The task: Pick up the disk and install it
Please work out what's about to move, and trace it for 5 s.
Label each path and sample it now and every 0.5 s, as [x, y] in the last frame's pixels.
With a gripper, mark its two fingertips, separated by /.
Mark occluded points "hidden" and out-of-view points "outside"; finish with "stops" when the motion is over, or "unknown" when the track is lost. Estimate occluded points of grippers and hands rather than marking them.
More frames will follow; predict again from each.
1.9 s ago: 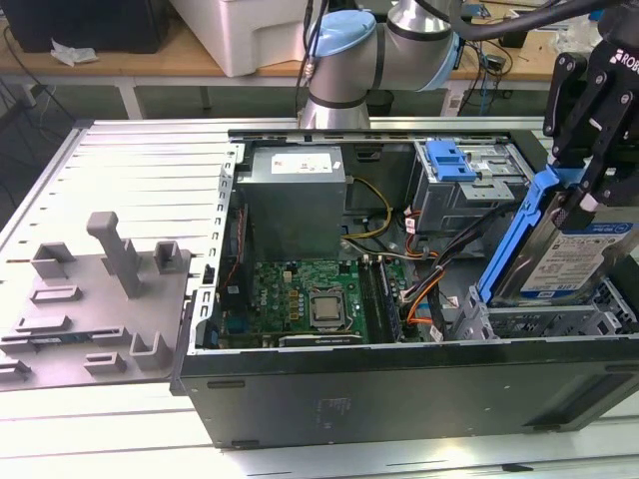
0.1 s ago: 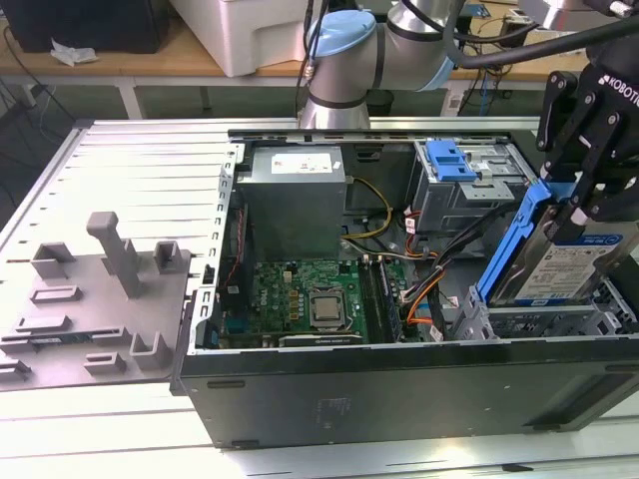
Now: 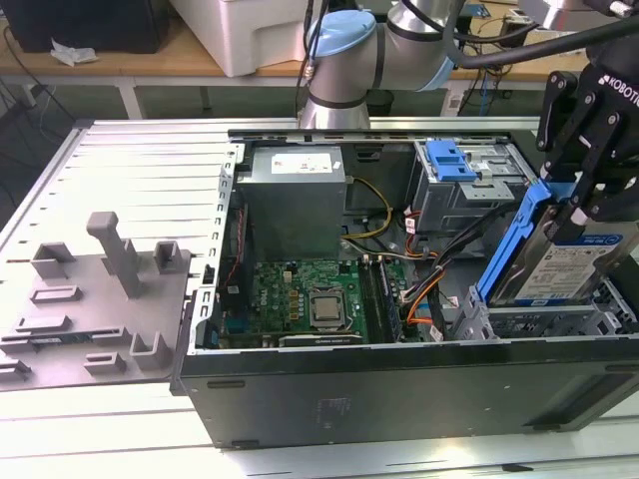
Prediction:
hard drive in blue caddy: [561, 249] [560, 251] [558, 254] [556, 255] [554, 258] [553, 260] [544, 276] [514, 329] stops
gripper: [544, 214]/[560, 237] [542, 217]/[558, 240] [540, 219]/[556, 243] [539, 222]/[554, 245] [537, 225]/[552, 249] [535, 228]/[550, 252] [534, 230]/[549, 254] [532, 229]/[550, 257] [528, 220]/[557, 265] stops

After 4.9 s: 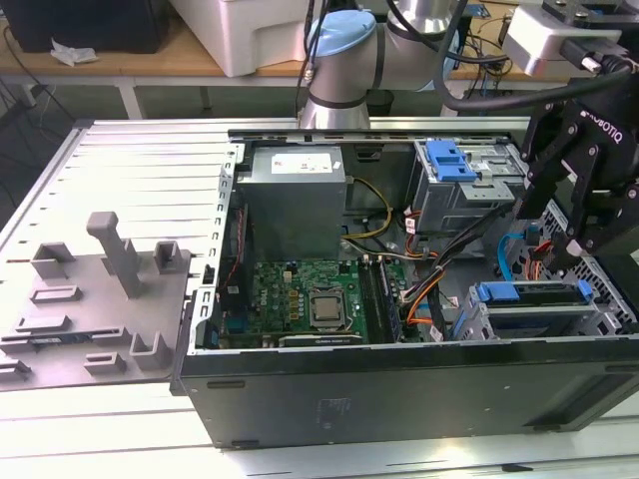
gripper: [528, 220]/[556, 265] [528, 220]/[556, 265] [528, 220]/[556, 265] [527, 219]/[555, 263] [538, 220]/[569, 263] [548, 221]/[578, 263] [554, 221]/[578, 263] [565, 223]/[588, 263] [578, 228]/[605, 267] [586, 229]/[616, 263] [577, 211]/[605, 240]

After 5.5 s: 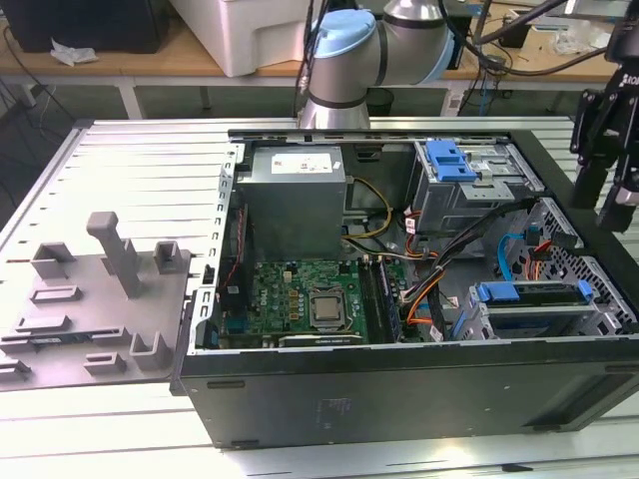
gripper: [581, 206]/[611, 229] [583, 208]/[603, 219] [580, 202]/[600, 210] [574, 203]/[593, 210] [565, 209]/[583, 217] [563, 209]/[579, 216] [563, 214]/[579, 222] [560, 218]/[574, 226] [559, 220]/[573, 228] stops

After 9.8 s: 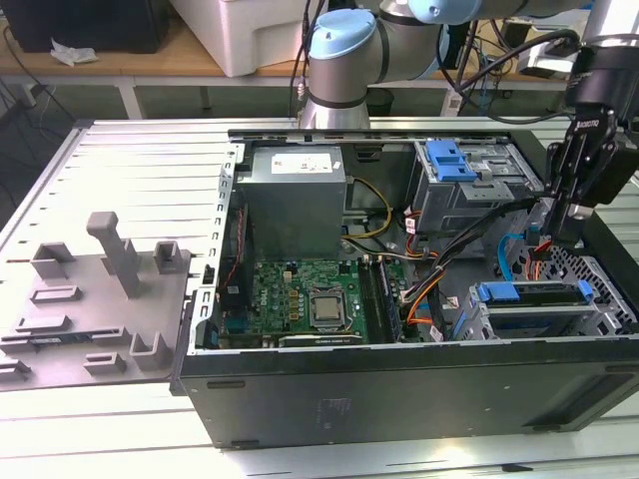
black SATA power connector: [564, 241] [564, 241] [564, 241] [564, 241] [564, 241] [564, 242] [564, 243] [563, 243] [561, 242] [559, 241] [551, 241]
gripper: [557, 235]/[568, 240] [557, 236]/[567, 241] [557, 236]/[567, 241] [557, 236]/[568, 241] [559, 237]/[569, 241] [560, 237]/[570, 242] [563, 238]/[567, 240] [564, 238]/[567, 239] [564, 237]/[567, 238] [560, 236]/[563, 237] [548, 237]/[551, 238]

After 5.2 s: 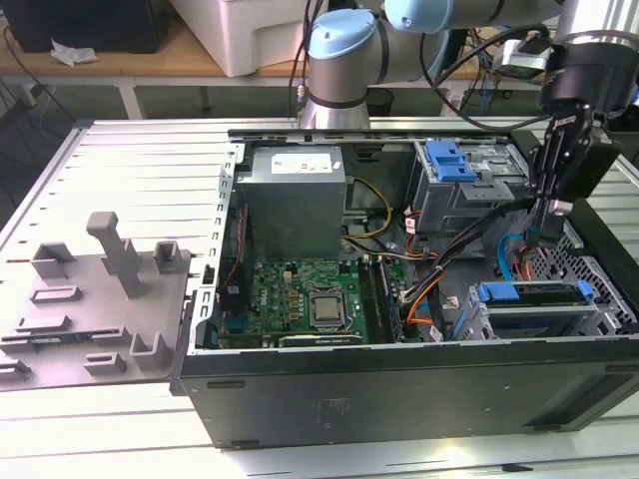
black SATA power connector: [548, 242] [548, 242] [548, 243] [549, 244] [551, 245] [554, 248] [556, 252] [558, 256] [560, 259] stops
gripper: [546, 237]/[549, 238] [546, 237]/[549, 238] [549, 238]/[552, 240] [549, 240]/[552, 242] [550, 241]/[553, 243] [552, 243]/[556, 245] [556, 251]/[560, 253] [558, 255]/[562, 257] [562, 257]/[565, 260] stops

